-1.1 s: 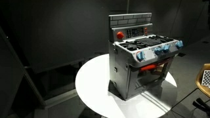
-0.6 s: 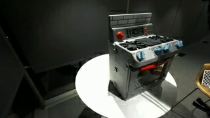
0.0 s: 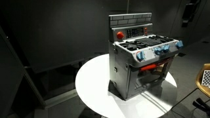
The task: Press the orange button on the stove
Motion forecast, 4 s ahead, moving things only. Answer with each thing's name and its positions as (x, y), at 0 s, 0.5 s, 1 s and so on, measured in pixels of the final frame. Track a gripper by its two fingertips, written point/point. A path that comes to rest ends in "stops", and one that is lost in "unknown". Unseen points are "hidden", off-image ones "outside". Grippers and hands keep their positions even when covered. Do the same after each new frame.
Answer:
black robot gripper: (184, 27)/(190, 22) (171, 27)/(179, 23) (159, 26)/(168, 23) (151, 27)/(161, 24) (147, 29)/(157, 27) (147, 29)/(156, 26) (152, 27)/(162, 24) (163, 23)/(173, 20) (174, 21)/(184, 17)

